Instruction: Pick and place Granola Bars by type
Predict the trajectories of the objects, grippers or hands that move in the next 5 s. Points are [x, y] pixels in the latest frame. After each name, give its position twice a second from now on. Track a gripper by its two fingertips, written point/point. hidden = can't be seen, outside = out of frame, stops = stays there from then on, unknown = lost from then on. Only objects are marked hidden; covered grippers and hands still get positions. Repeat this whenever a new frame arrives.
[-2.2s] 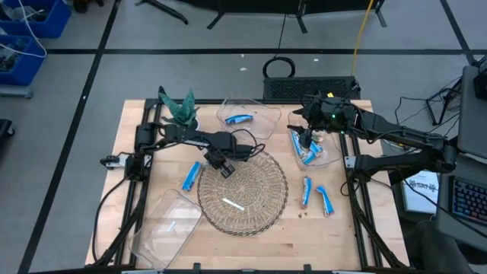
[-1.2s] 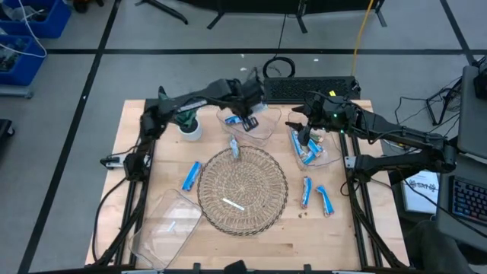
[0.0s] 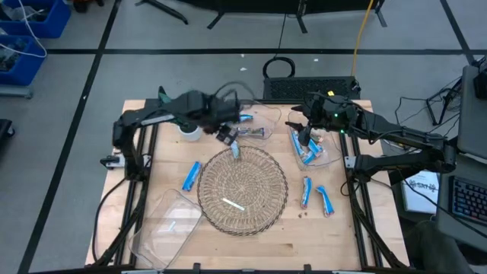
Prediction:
bright blue granola bar: [191, 176] [191, 176] [191, 176] [194, 175] [220, 150] [241, 109] [249, 119] stops
robot's left gripper: [211, 125]/[222, 133] [181, 157]/[194, 163] [181, 178]/[193, 183] [185, 182]/[188, 183] [211, 153]/[212, 153] [236, 112]/[236, 113] [244, 122]/[244, 122] [241, 120]/[244, 126] [232, 125]/[240, 134] [230, 138]/[243, 140] [232, 151]/[246, 151]
robot's right gripper: [286, 121]/[291, 109] [286, 121]/[291, 108] [286, 121]/[291, 108] [284, 119]/[290, 106] [284, 117]/[289, 104] [287, 127]/[292, 114] [288, 157]/[293, 145] [264, 173]/[268, 159] [258, 166]/[264, 154] [273, 154]/[278, 140] [283, 150]/[288, 135]

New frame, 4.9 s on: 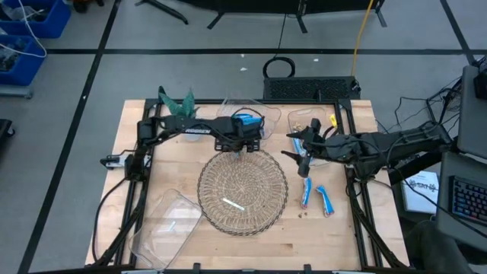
light blue and pink granola bar: [234, 148] hidden hidden [238, 159] [219, 198] hidden hidden hidden [181, 217] stops
robot's left gripper: [232, 149]/[246, 149] [232, 155]/[241, 154] [240, 154]/[241, 154] [241, 169]/[242, 170] [221, 209]/[222, 210] [202, 233]/[203, 234] [172, 220]/[173, 220] [176, 225]/[177, 225] [179, 224]/[179, 224] [181, 222]/[184, 223] [181, 229]/[192, 232]
robot's right gripper: [282, 150]/[286, 136] [287, 154]/[290, 140] [302, 184]/[300, 170] [306, 196]/[298, 183] [312, 191]/[301, 180] [323, 187]/[312, 177] [320, 188]/[310, 178] [315, 192]/[304, 182] [312, 193]/[302, 183] [309, 193]/[301, 185] [306, 191]/[305, 190]

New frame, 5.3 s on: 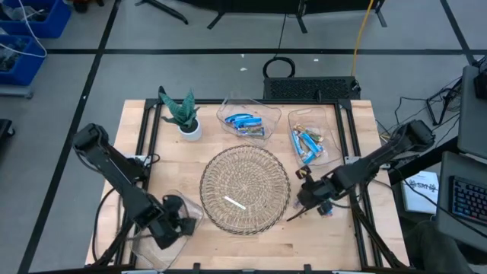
light blue and pink granola bar: [301, 195] [279, 188] [256, 175] [243, 166] [235, 167] [223, 183] [195, 221] [185, 229] [174, 237] [166, 243] [169, 246]
robot's left gripper: [178, 227]/[191, 230] [210, 180]/[217, 191] [237, 157]/[241, 177] [242, 161]/[242, 182] [243, 167]/[243, 169] [231, 183]/[231, 184] [197, 229]/[197, 230] [177, 244]/[177, 245] [173, 249]/[173, 250] [167, 246]/[167, 247] [169, 239]/[171, 242]
robot's right gripper: [302, 193]/[302, 193] [276, 196]/[276, 196] [252, 175]/[252, 175] [238, 169]/[238, 169] [236, 169]/[236, 166] [272, 193]/[269, 179] [324, 208]/[316, 194] [338, 208]/[328, 196] [331, 209]/[321, 200] [334, 209]/[324, 201] [327, 204]/[326, 203]

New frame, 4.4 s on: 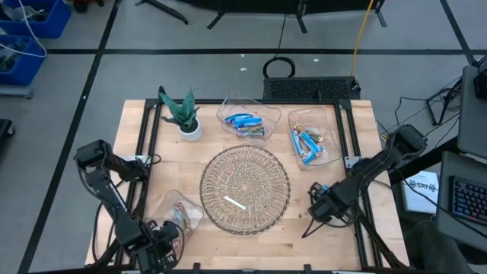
light blue and pink granola bar: [166, 243] [169, 245] [171, 247] stops
light blue and pink granola bar: [326, 201] hidden [287, 209] [263, 199] [249, 183] [235, 182] [229, 177] [219, 186] [203, 204] [187, 223] [182, 232]
robot's left gripper: [169, 249]/[169, 249] [166, 241]/[167, 242] [183, 225]/[191, 236] [222, 180]/[226, 195] [243, 170]/[242, 191] [245, 171]/[244, 191] [248, 180]/[248, 182] [232, 186]/[232, 187] [185, 223]/[185, 224] [176, 230]/[176, 231] [179, 233]/[179, 244]
robot's right gripper: [334, 210]/[324, 201] [327, 203]/[326, 202] [310, 209]/[310, 208] [251, 201]/[251, 200] [242, 183]/[242, 183] [230, 180]/[230, 180] [226, 181]/[225, 177] [266, 170]/[263, 153] [286, 178]/[283, 164] stops

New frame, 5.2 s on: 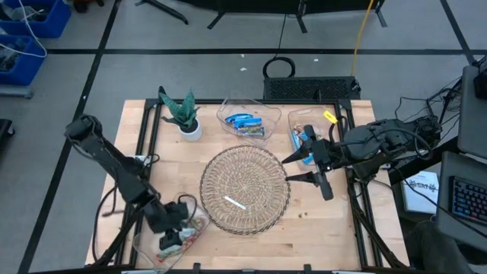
robot's left gripper: [182, 232]/[182, 246] [195, 190]/[187, 206] [184, 164]/[177, 184] [191, 162]/[185, 181] [192, 167]/[185, 185] [190, 172]/[182, 189] [192, 173]/[185, 190] [190, 172]/[184, 189] [187, 169]/[182, 185] [189, 169]/[184, 185] [189, 173]/[182, 189]
robot's right gripper: [286, 178]/[282, 163] [287, 175]/[284, 161] [291, 166]/[290, 153] [304, 171]/[302, 160] [308, 172]/[305, 161] [307, 175]/[304, 165] [306, 178]/[303, 168] stops

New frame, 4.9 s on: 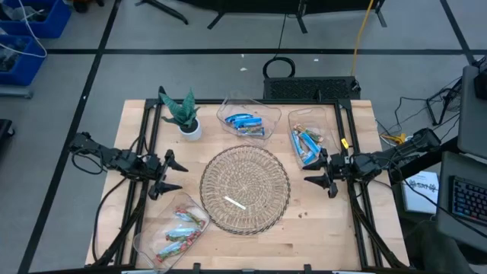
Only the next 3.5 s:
robot's left gripper: [189, 172]/[183, 188] [189, 173]/[182, 190] [192, 172]/[188, 188] [194, 167]/[191, 181] [194, 166]/[191, 181] [194, 166]/[191, 181] [191, 165]/[187, 179] [189, 162]/[184, 177]

